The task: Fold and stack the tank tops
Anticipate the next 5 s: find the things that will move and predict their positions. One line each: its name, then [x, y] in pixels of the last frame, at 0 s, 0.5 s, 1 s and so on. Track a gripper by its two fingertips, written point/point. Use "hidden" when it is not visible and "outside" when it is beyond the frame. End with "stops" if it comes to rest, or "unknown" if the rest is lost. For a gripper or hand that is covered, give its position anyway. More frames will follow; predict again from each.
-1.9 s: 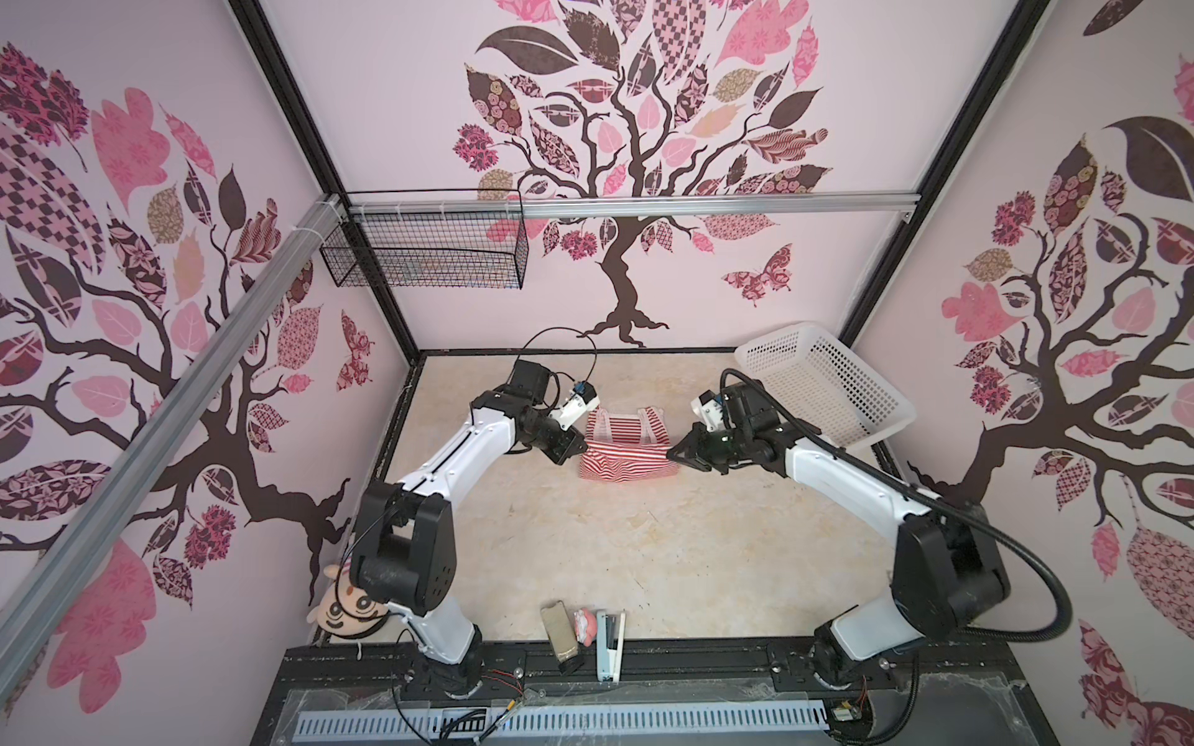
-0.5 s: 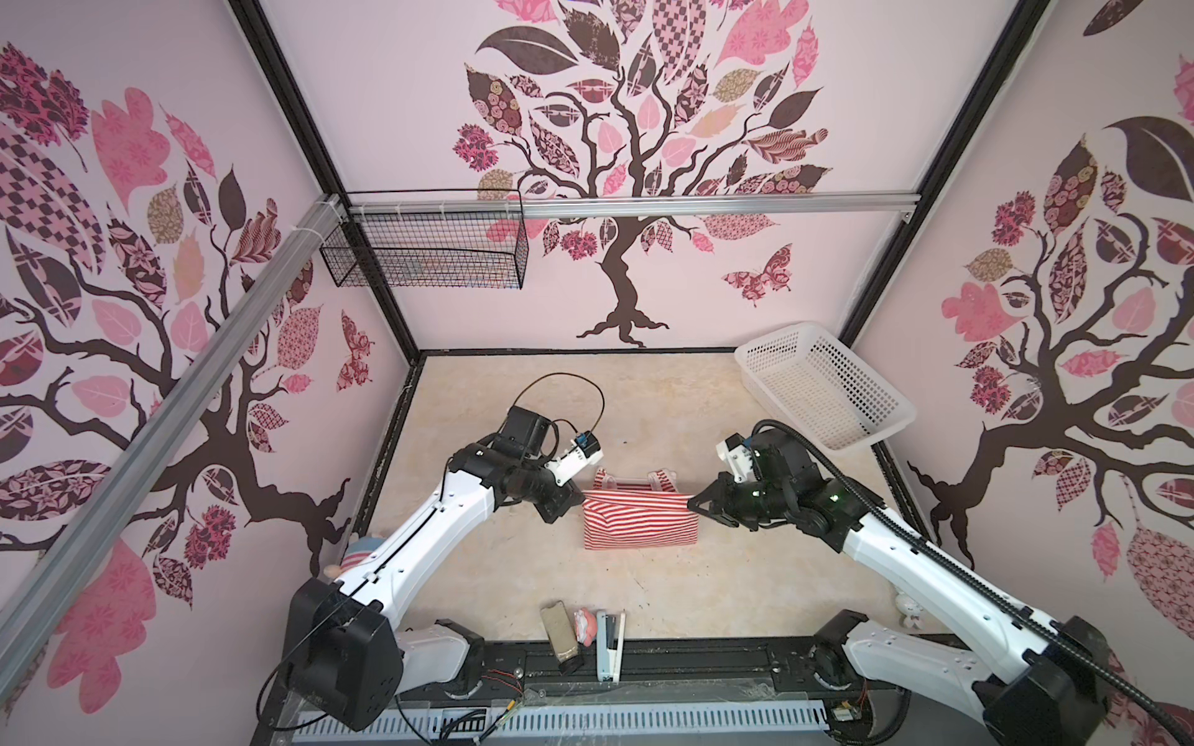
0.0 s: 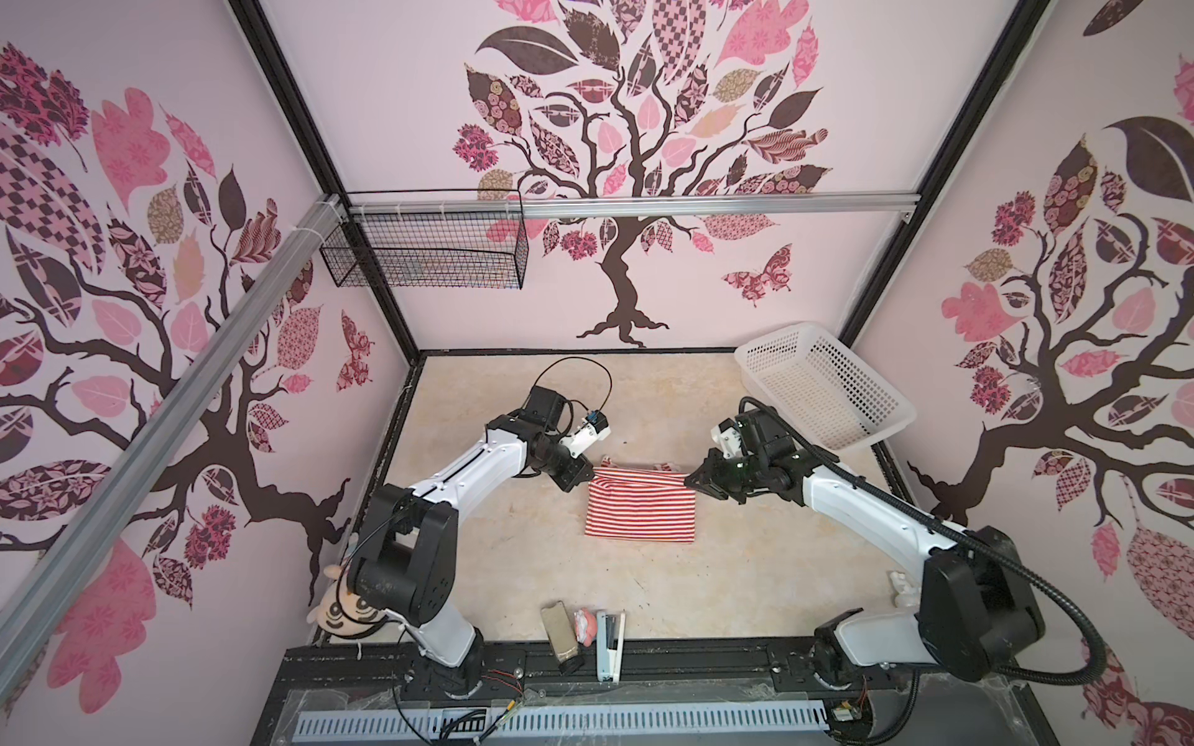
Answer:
red-and-white striped tank top: [642, 504] [642, 478] [643, 462] [646, 450] [647, 451] [647, 458] [654, 506] stops
left gripper: [593, 477]/[597, 474] [601, 447]/[605, 443] [612, 433]/[616, 429] [612, 424]/[616, 420] [601, 432]/[605, 428] [597, 474]/[601, 471] [596, 498]/[600, 494] [596, 501]/[600, 497] [597, 491]/[601, 487] [599, 482]/[602, 478] [602, 477]/[605, 473]
right gripper: [685, 483]/[683, 479] [685, 465]/[683, 461] [687, 458]/[685, 454] [687, 446]/[685, 442] [688, 435]/[686, 432] [697, 476]/[695, 473] [712, 496]/[710, 492] [714, 500]/[712, 496] [707, 491]/[705, 487] [701, 484]/[699, 480] [695, 479]/[694, 475]

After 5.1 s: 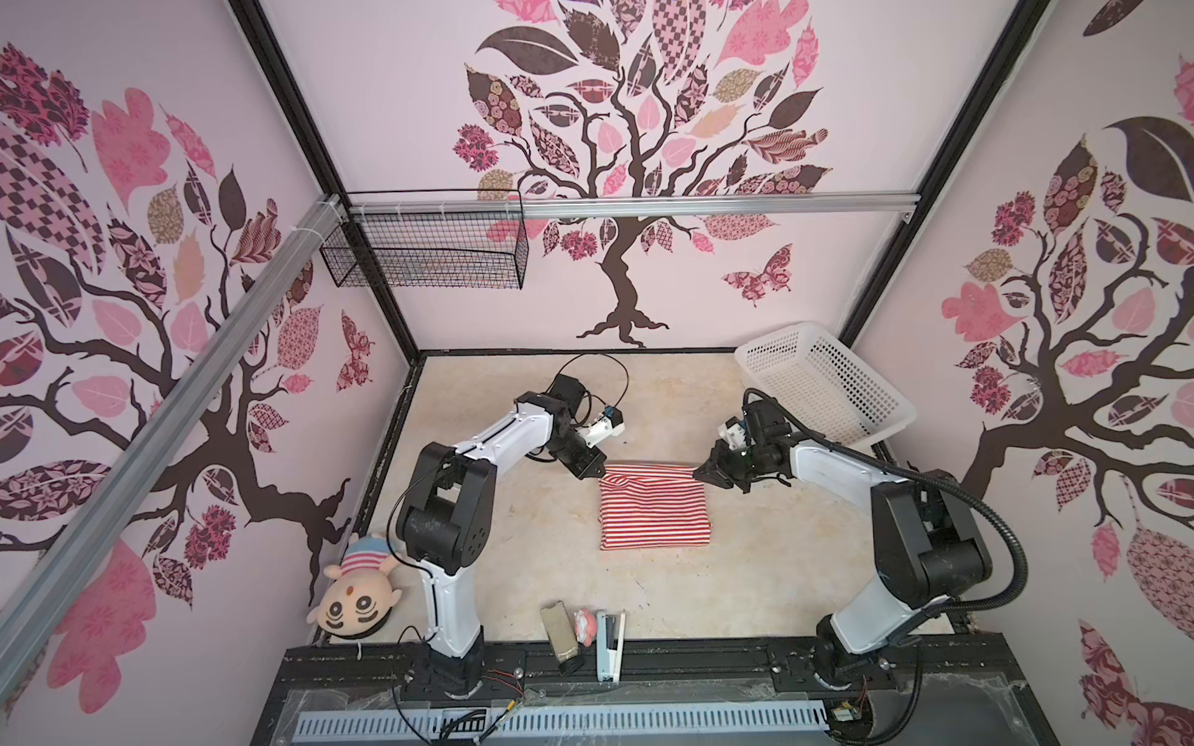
left gripper: [603, 476]/[606, 472] [595, 483]/[604, 475] [585, 473]/[601, 461] [598, 508]/[614, 498] [609, 539]/[623, 532] [608, 507]/[623, 497] [607, 496]/[622, 486] [605, 500]/[619, 492] [607, 508]/[621, 501] [612, 523]/[626, 516] [596, 521]/[609, 514]
right gripper: [694, 477]/[692, 474] [697, 480]/[686, 468] [701, 467]/[688, 453] [694, 469]/[682, 457] [687, 471]/[676, 460] [692, 482]/[679, 471] [701, 523]/[689, 513] [708, 547]/[697, 537] [703, 540]/[692, 531] [693, 539]/[684, 530] [675, 534]/[666, 524]

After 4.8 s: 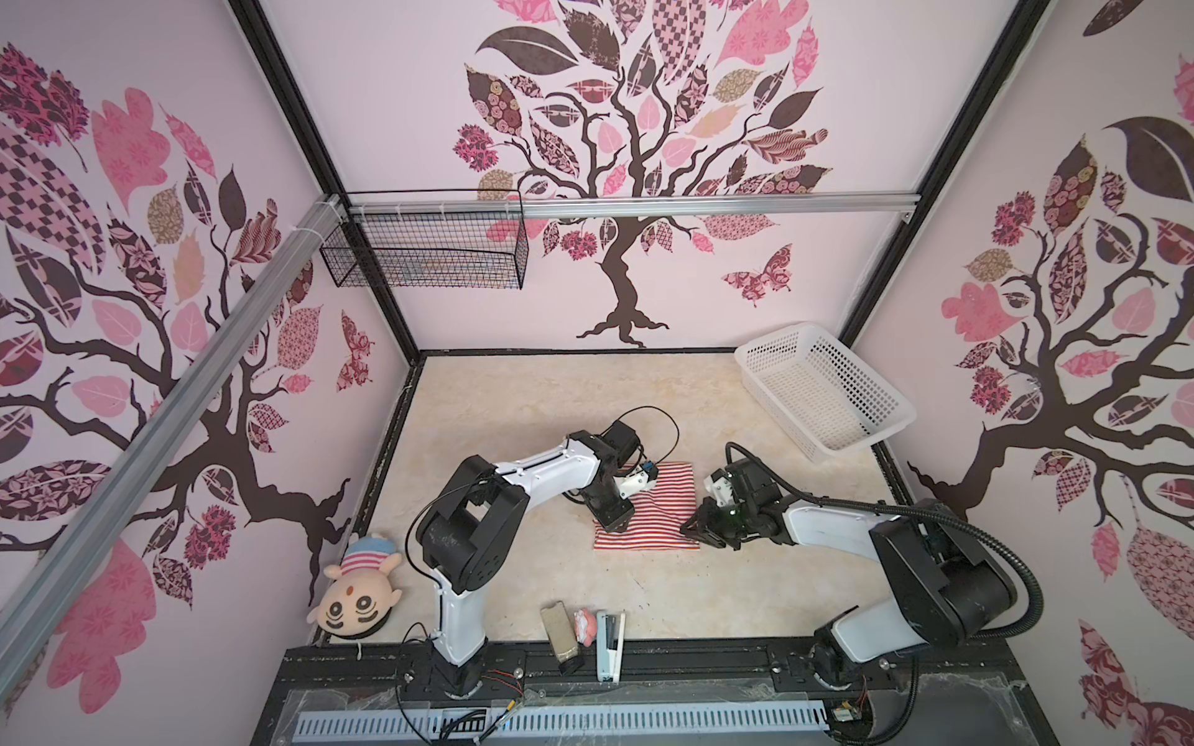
red-and-white striped tank top: [647, 507] [621, 494] [567, 463] stops
left gripper: [616, 532]/[629, 524] [573, 509]/[586, 502] [502, 479]/[509, 470] [508, 461]/[514, 448] [521, 453]/[527, 442] [530, 447]/[534, 435] [506, 436]/[514, 420] [542, 492]/[553, 481] [537, 493]/[547, 483] [534, 473]/[543, 452] [514, 500]/[516, 471]
right gripper: [688, 539]/[679, 530] [660, 528]/[651, 518] [606, 490]/[597, 483] [611, 473]/[599, 463] [639, 490]/[628, 480] [681, 478]/[668, 467] [713, 466]/[700, 449] [721, 482]/[708, 463] [728, 489]/[715, 469] [731, 485]/[722, 461] [757, 481]/[762, 452]

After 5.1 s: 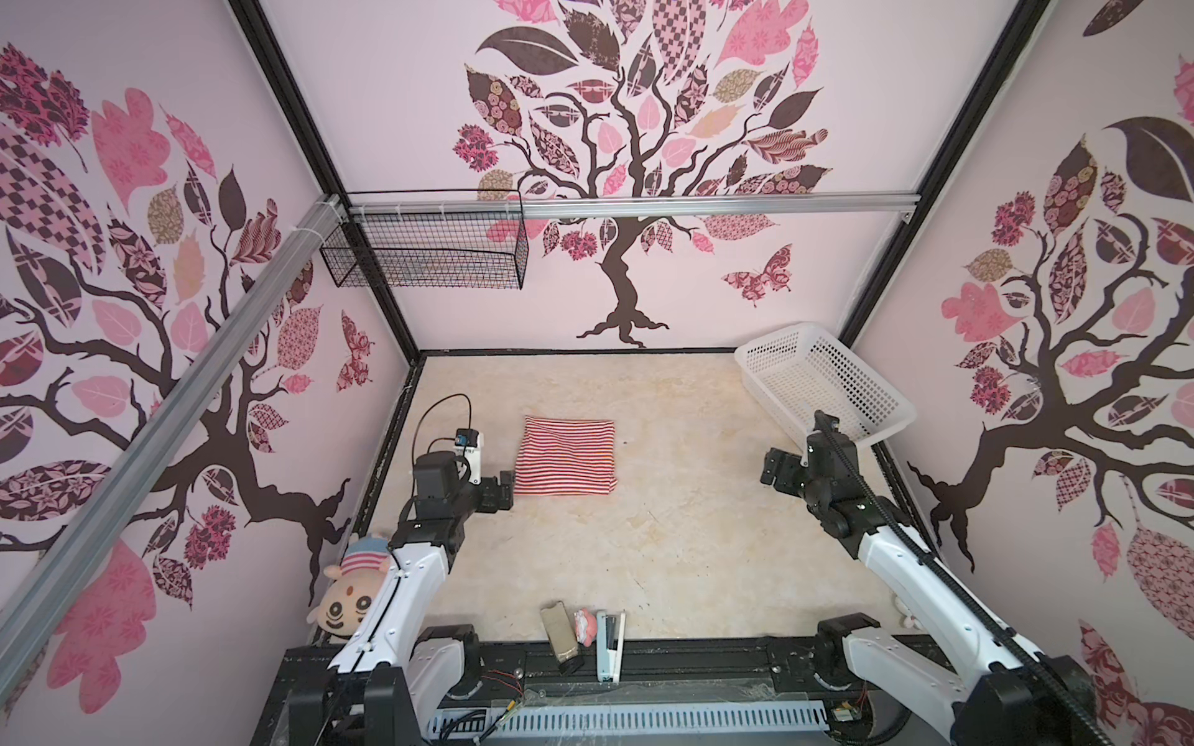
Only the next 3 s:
left gripper: [511, 505]/[511, 476] [511, 500]/[511, 464] [513, 492]/[515, 455] stops

